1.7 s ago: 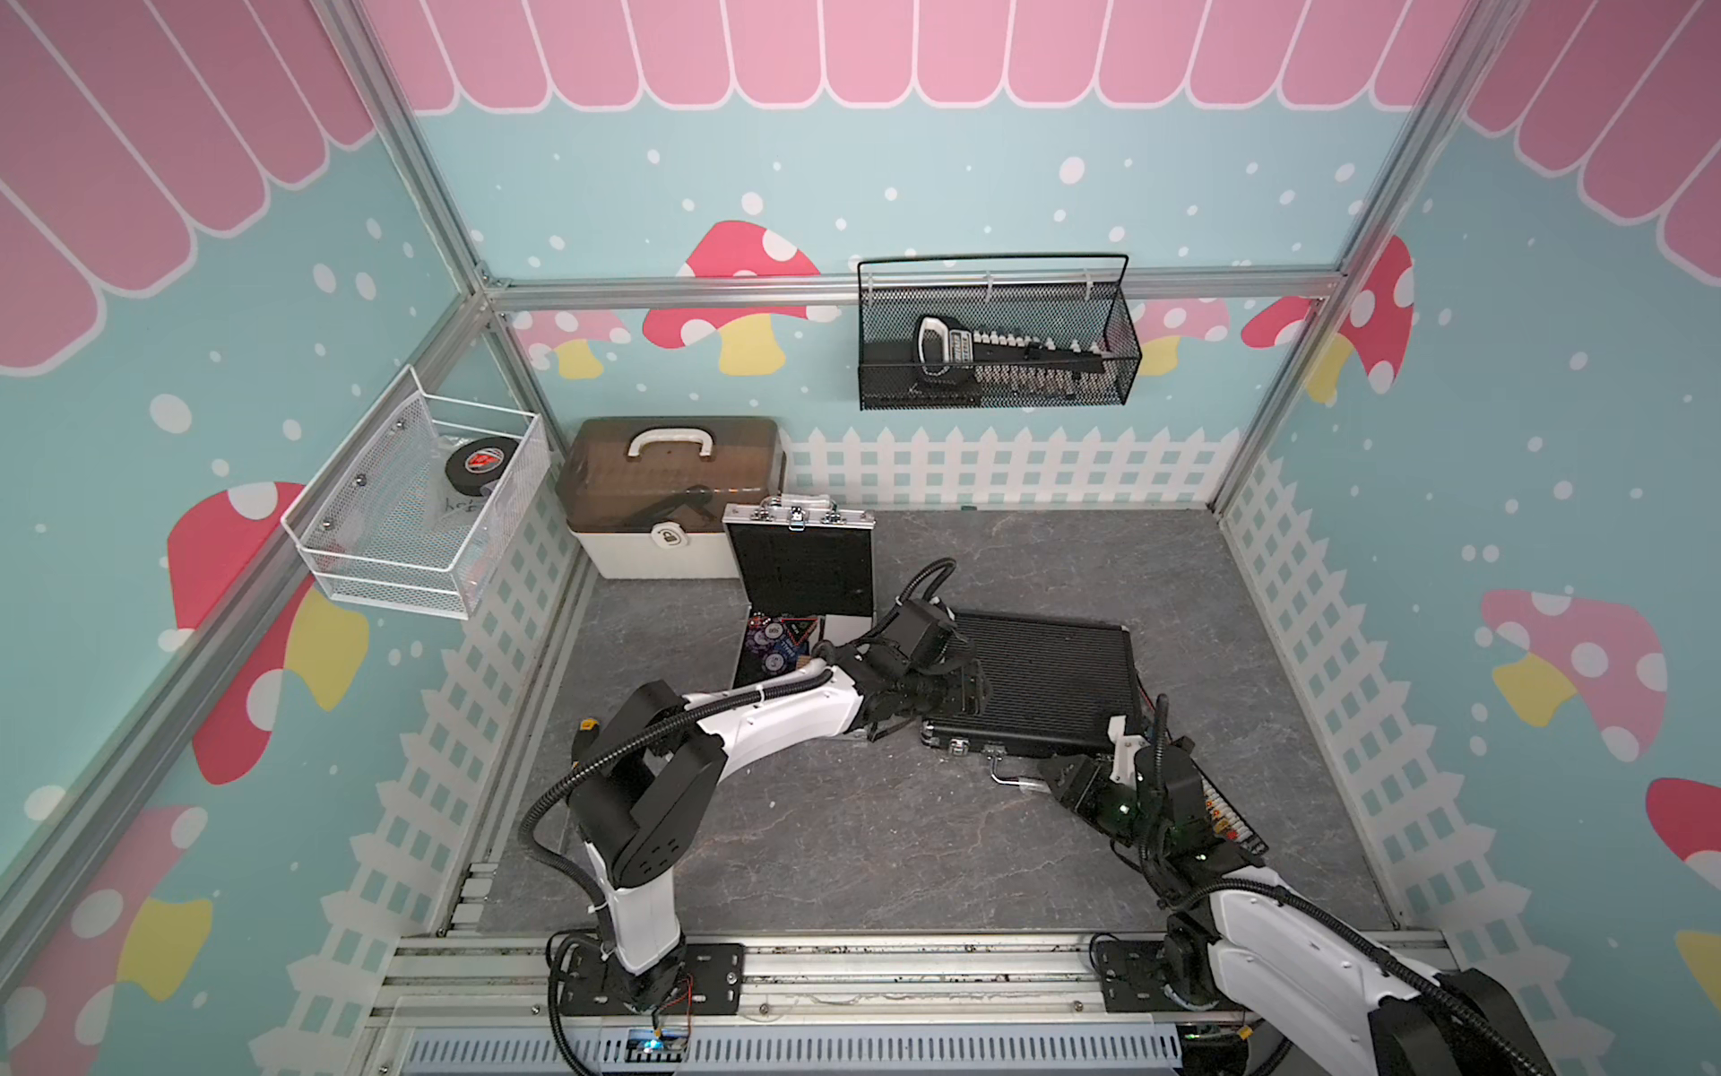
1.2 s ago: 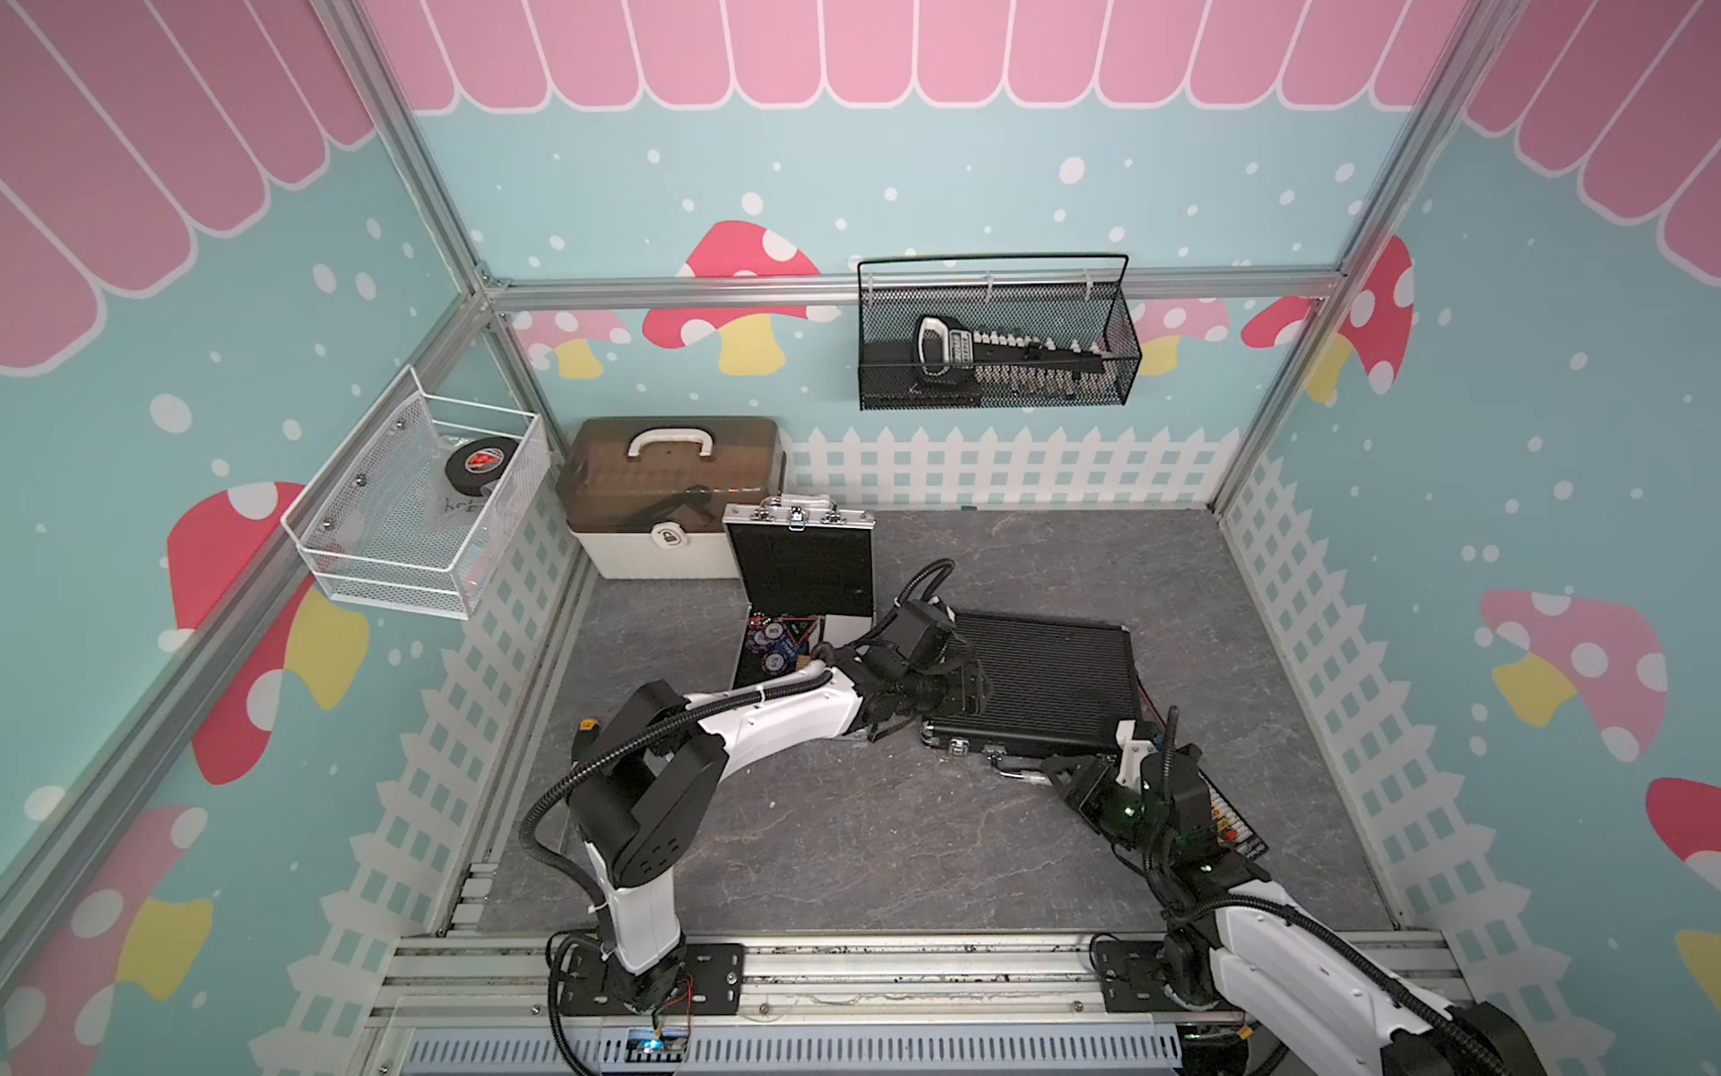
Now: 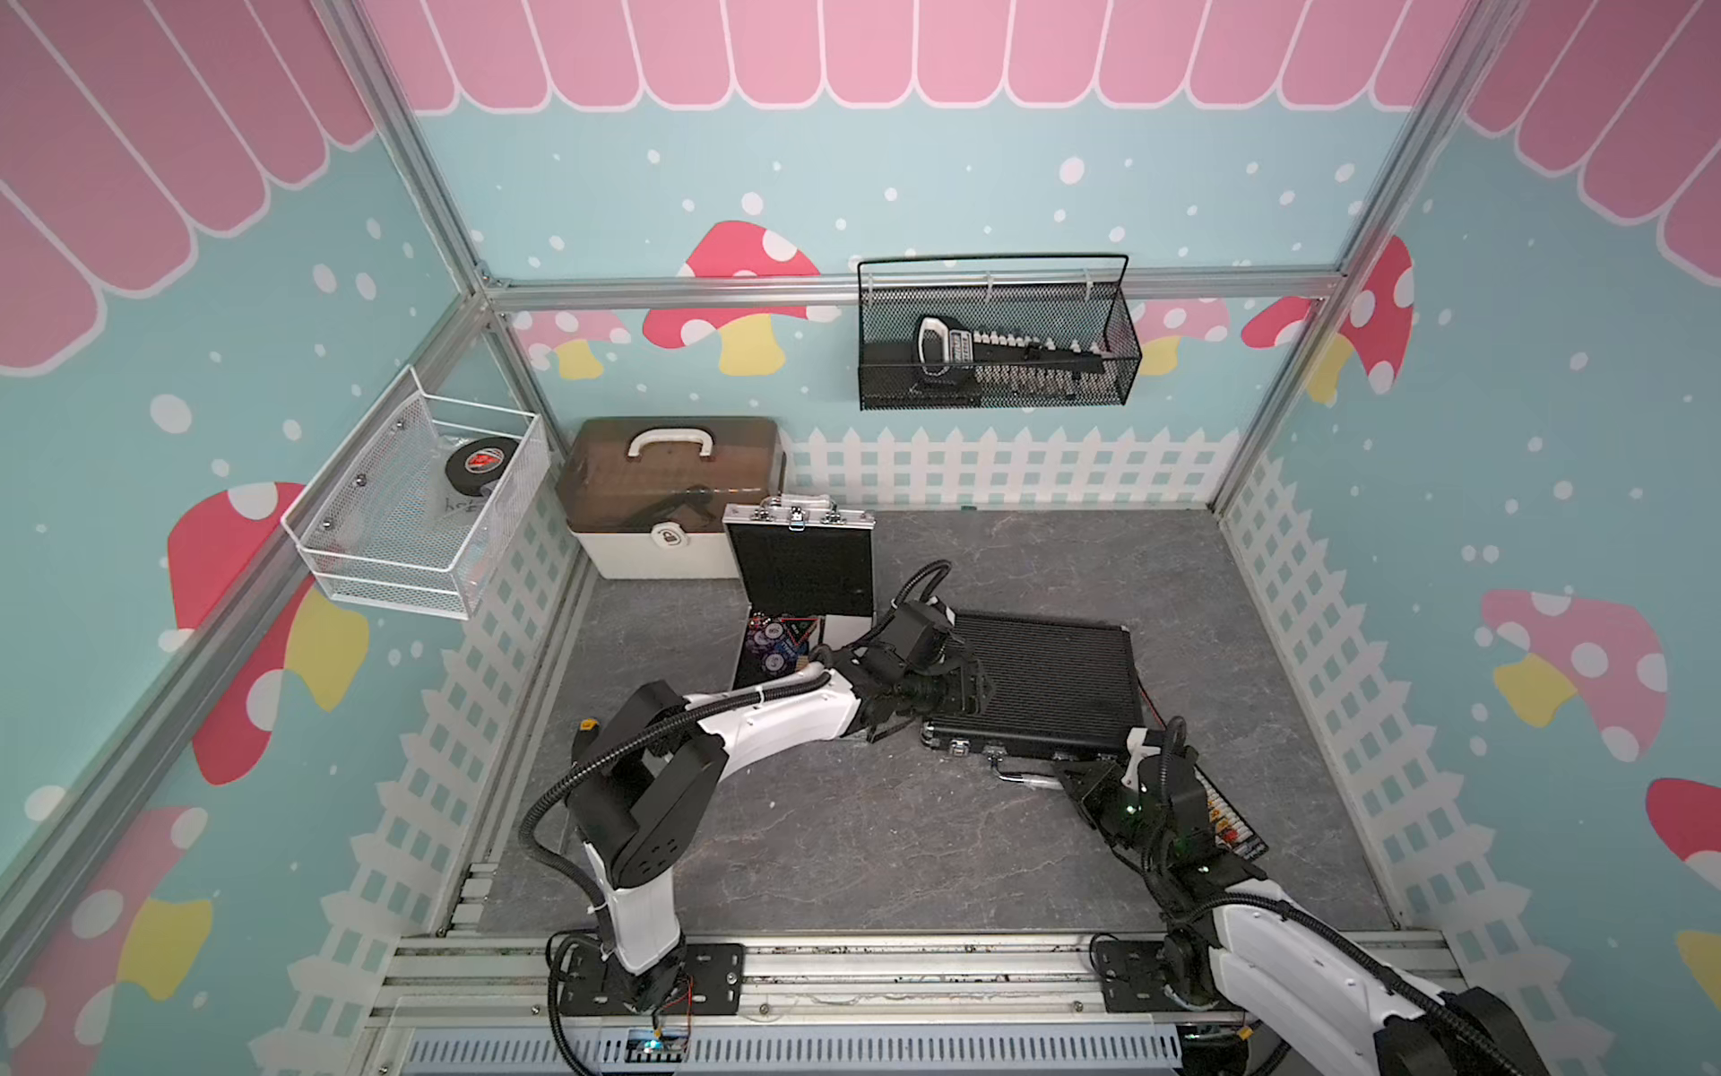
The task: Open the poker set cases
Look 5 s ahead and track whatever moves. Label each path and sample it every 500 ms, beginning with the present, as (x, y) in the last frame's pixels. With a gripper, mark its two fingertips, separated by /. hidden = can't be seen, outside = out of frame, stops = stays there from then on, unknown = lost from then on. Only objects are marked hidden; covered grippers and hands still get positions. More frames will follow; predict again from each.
black poker case: (1033, 686) (1038, 691) (1035, 683) (1035, 681) (1021, 675) (998, 670) (1002, 663) stops
robot's left gripper: (948, 694)/(992, 690) (983, 679)/(1020, 734) (1030, 760)/(1032, 813) (1020, 732)/(1025, 768) (1028, 750)/(1028, 754) (1006, 721)/(1007, 726) (1014, 692)/(1015, 697) stops
robot's right gripper: (1057, 766)/(1060, 771) (1068, 769)/(1070, 773) (1069, 749)/(1070, 753) (1070, 744)/(1071, 749) (1073, 735)/(1075, 742) (1096, 653)/(1119, 659) (1072, 662)/(1090, 648) (1058, 698)/(1067, 679) (1048, 688)/(1056, 670) (1054, 713)/(1065, 690) (1055, 703)/(1066, 679)

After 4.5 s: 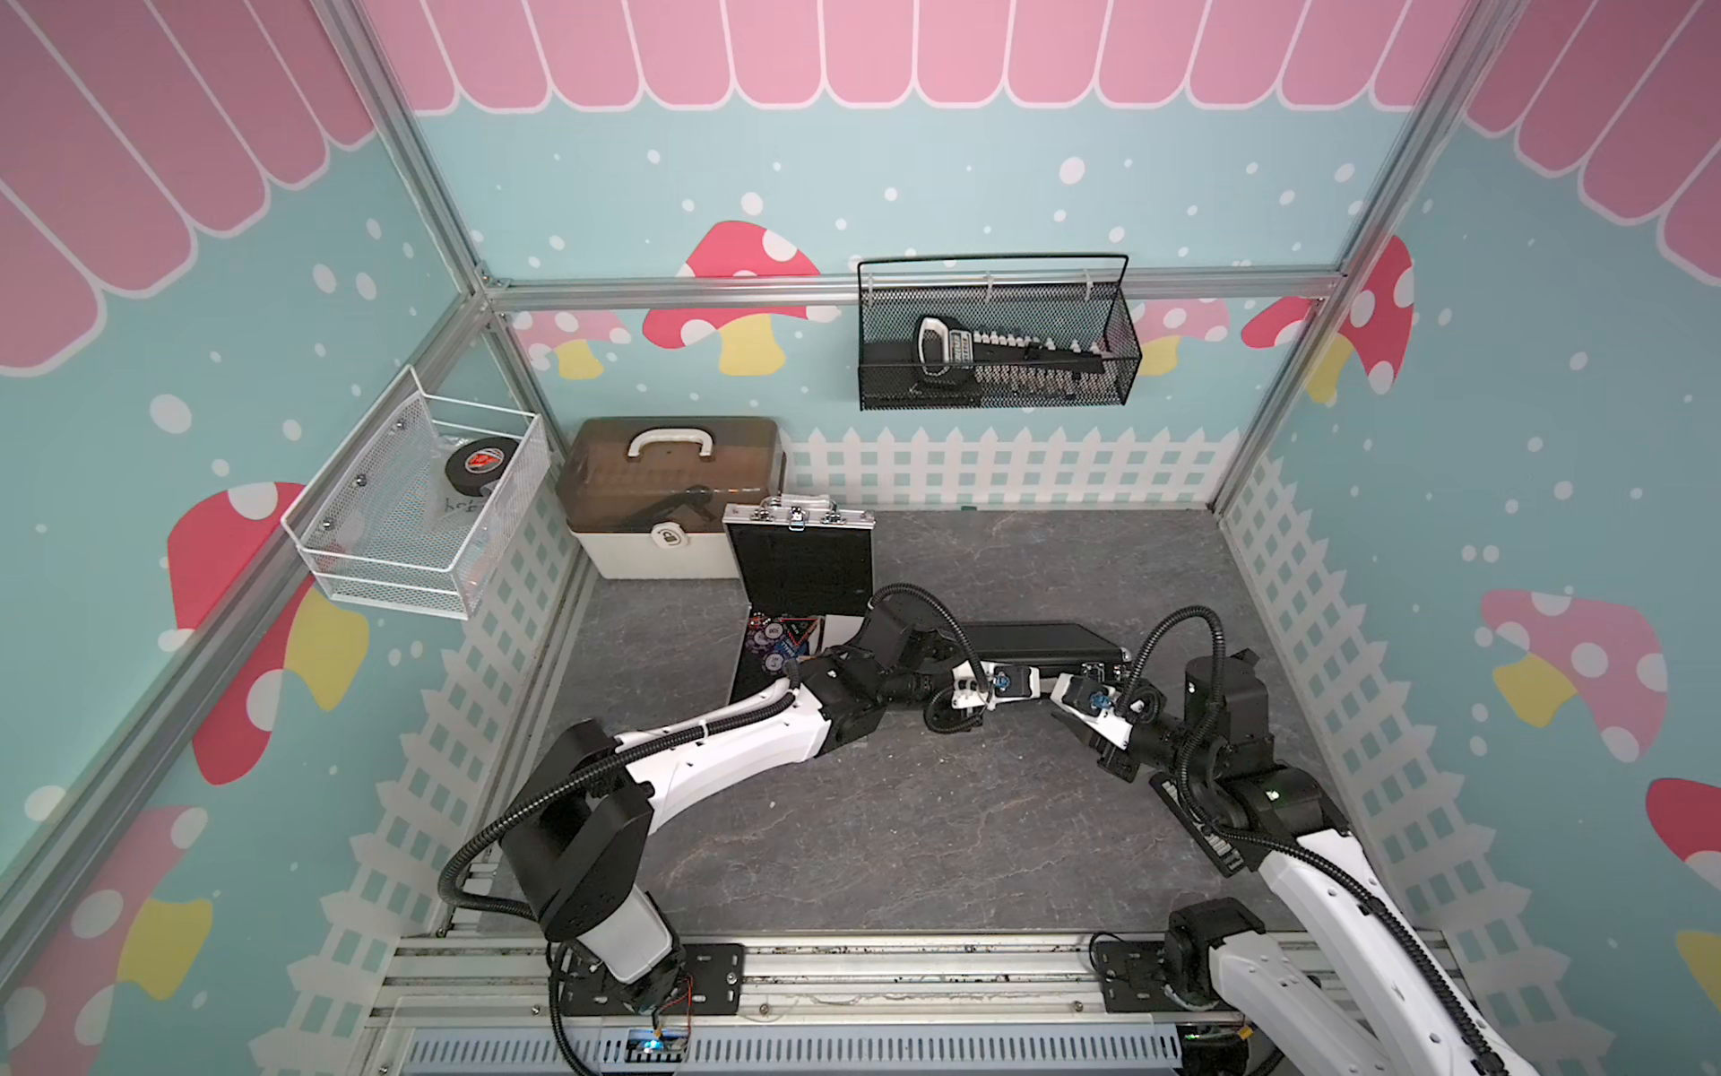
robot's left gripper: (1013, 683)/(1013, 688) (1013, 686)/(1013, 691) (1013, 690)/(1013, 695) (1013, 685)/(1013, 690) (1020, 686)/(1019, 691) (987, 605)/(1000, 688) (952, 613)/(950, 684) (953, 608)/(953, 667) (955, 609)/(955, 658) stops

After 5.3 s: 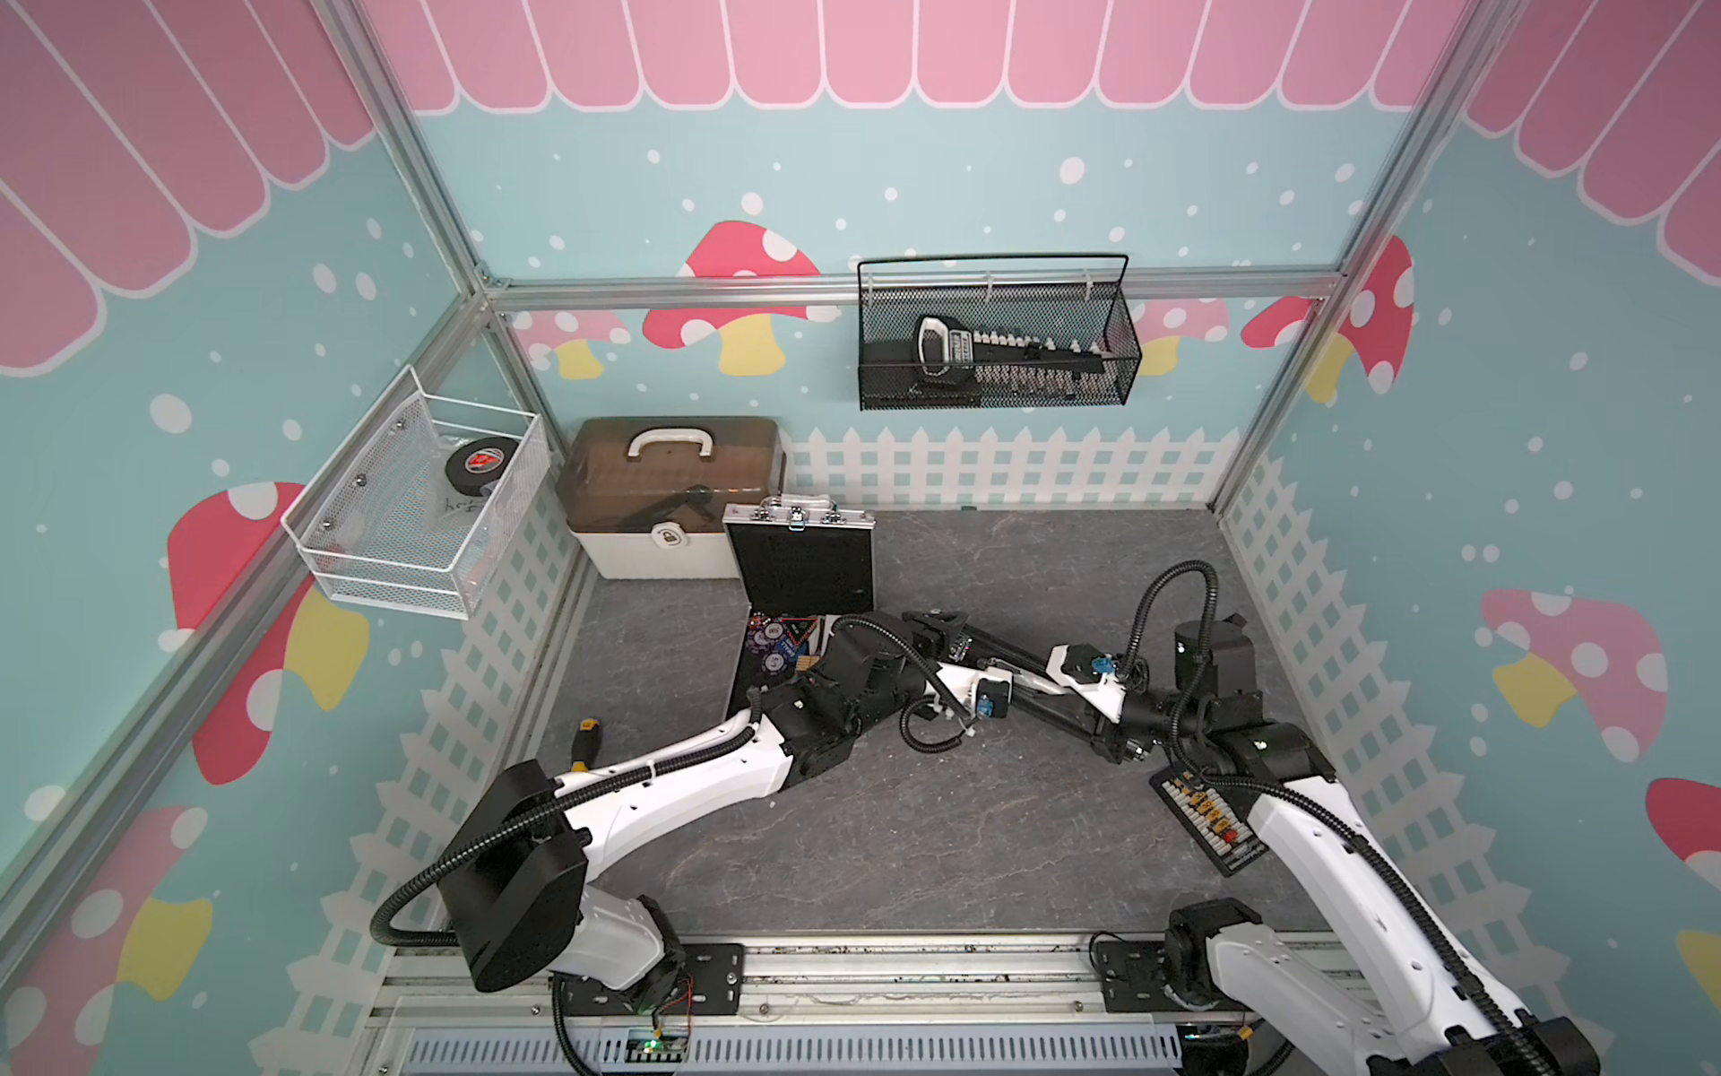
robot's left gripper: (962, 615)/(961, 658) (957, 585)/(959, 628) (972, 619)/(967, 676) (997, 670)/(990, 718) (1012, 681)/(1008, 710) (1017, 676)/(1013, 702) (1018, 674)/(1013, 708) (1015, 685)/(1008, 727) (1017, 691)/(1013, 715) (1018, 680)/(1014, 717) (1024, 692)/(1021, 737)

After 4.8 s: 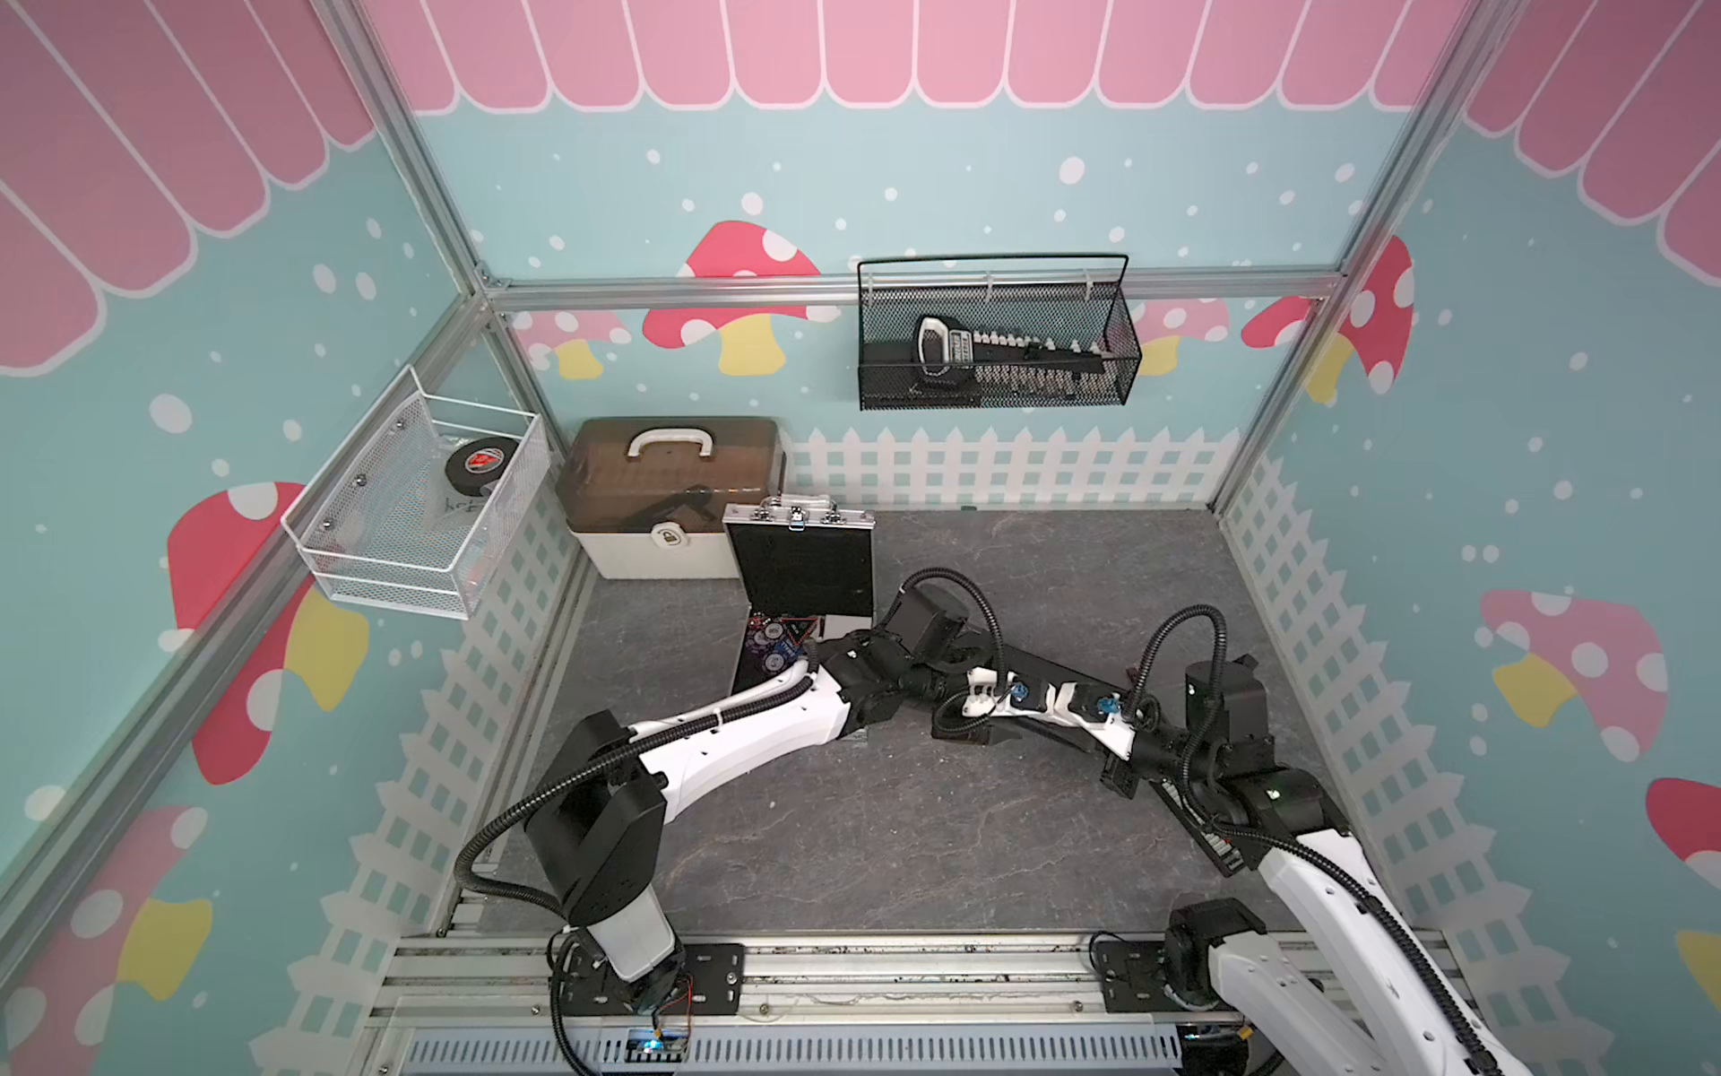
black poker case: (1030, 697) (1027, 699) (1022, 688) (1016, 676) stops
robot's left gripper: (1022, 689)/(1018, 735) (1027, 690)/(1025, 722) (1026, 698)/(1026, 706) (1000, 686)/(1002, 693) stops
robot's right gripper: (1051, 725)/(1053, 719) (1046, 717)/(1049, 712) (1047, 718)/(1054, 702) (1097, 702)/(1113, 677) (1098, 693)/(1106, 674) stops

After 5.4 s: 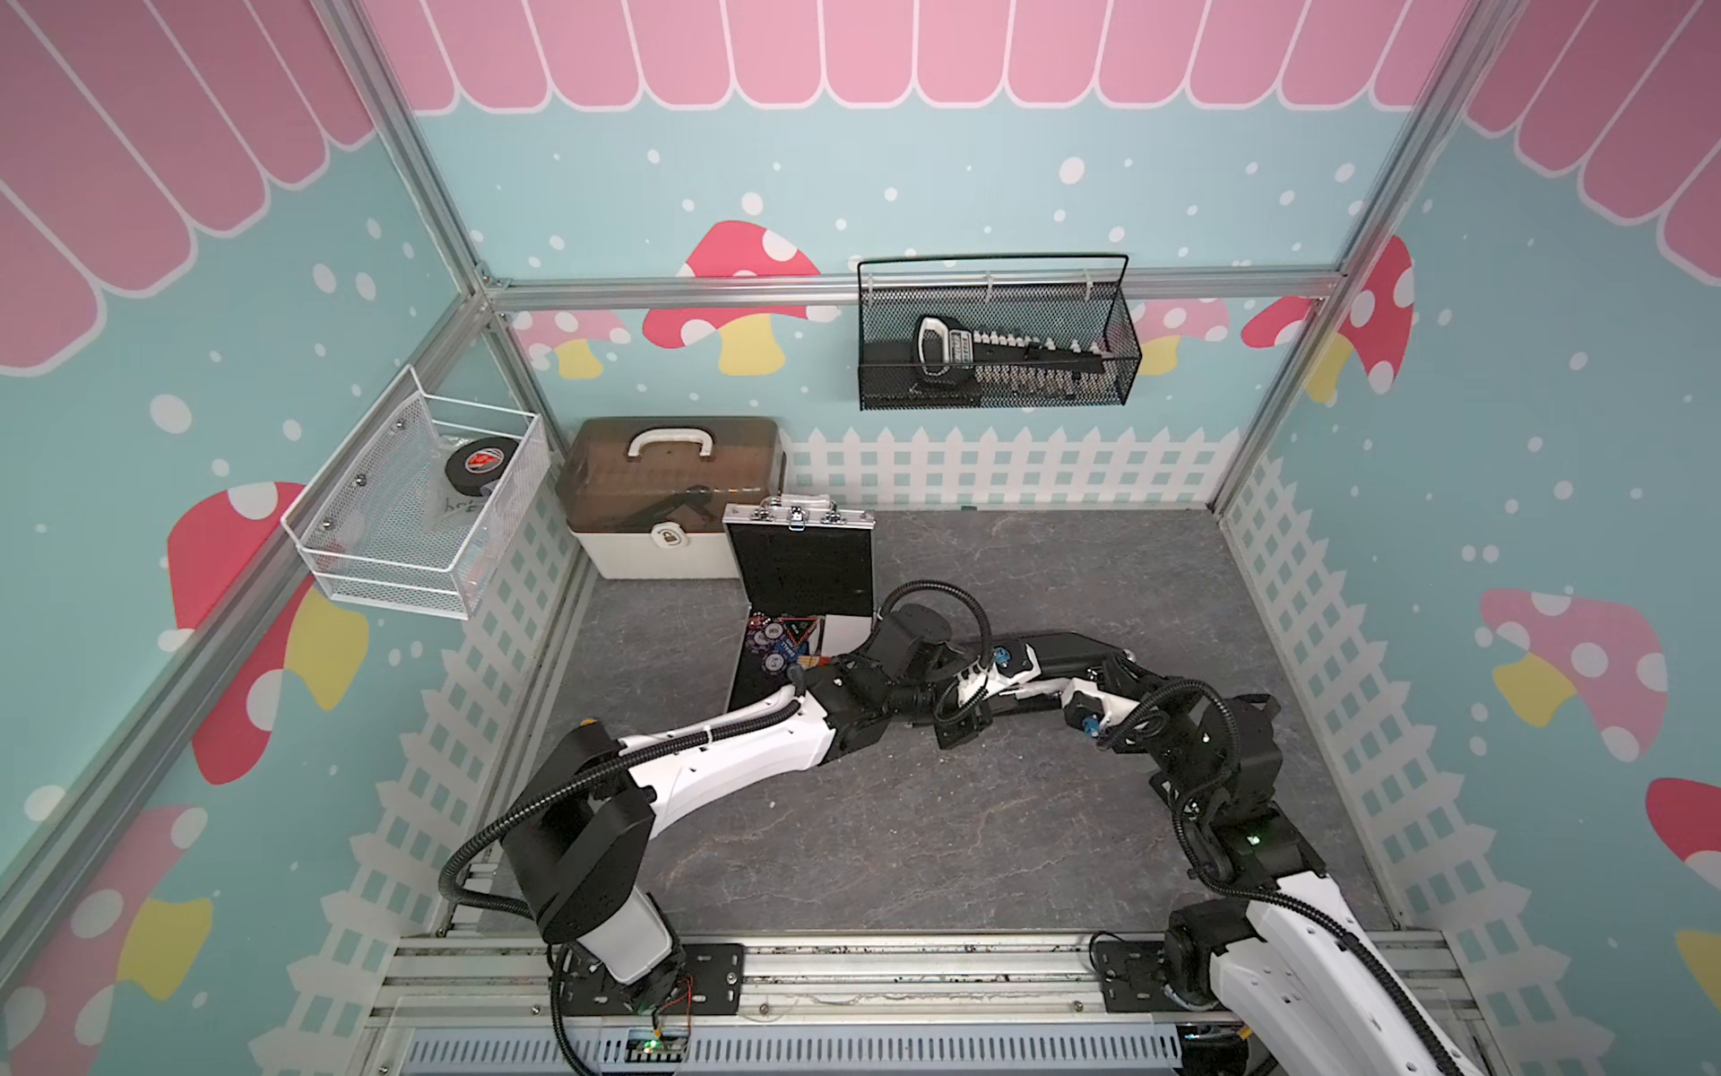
robot's right gripper: (1107, 662)/(1112, 655) (1110, 687)/(1116, 678) (1101, 682)/(1105, 675) (1106, 673)/(1110, 667) (1107, 665)/(1110, 660) (1110, 655)/(1113, 651) (1108, 649)/(1112, 645) (1119, 629)/(1122, 627) (1120, 668)/(1126, 661) (1125, 695)/(1128, 690) (1123, 678)/(1132, 666)

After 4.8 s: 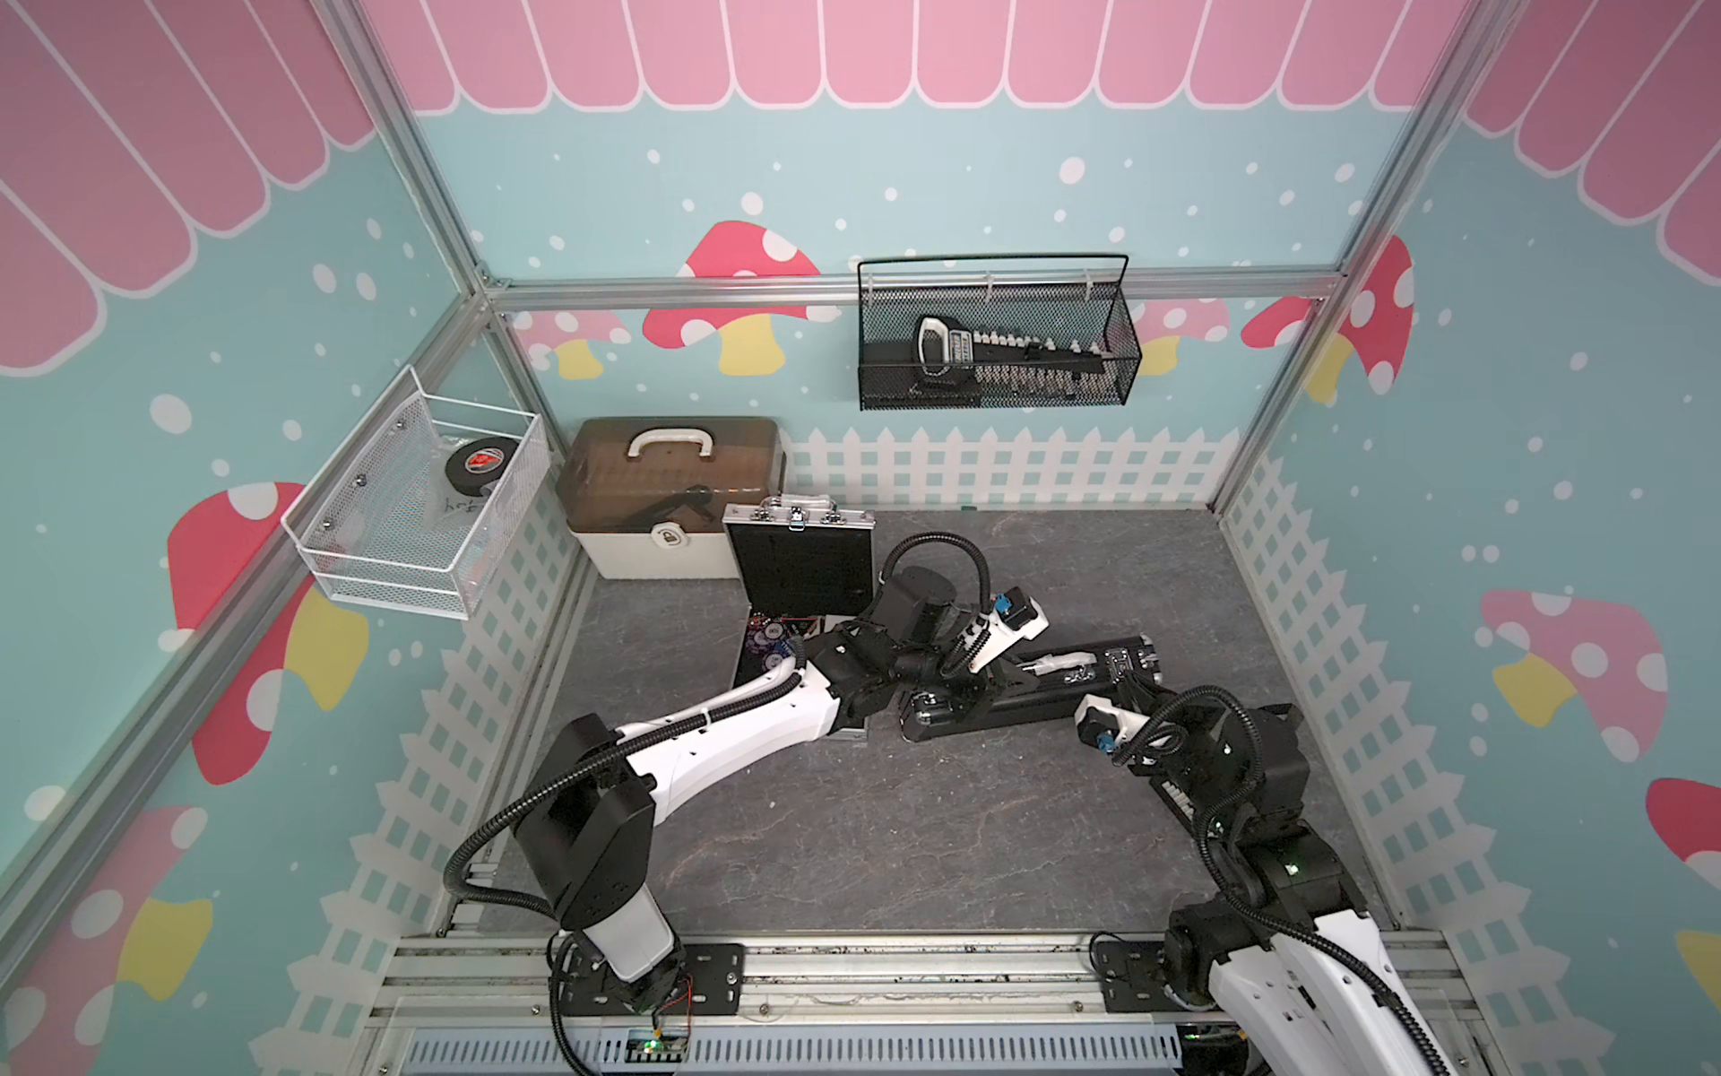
robot's right gripper: (1122, 684)/(1129, 674) (1122, 676)/(1133, 659) (1120, 687)/(1133, 666) (1120, 686)/(1133, 665) (1123, 680)/(1137, 660) (1122, 675)/(1134, 656) (1122, 663)/(1132, 646) (1117, 655)/(1132, 635) (1110, 655)/(1126, 633) (1107, 635)/(1122, 615) (1102, 631)/(1118, 610)

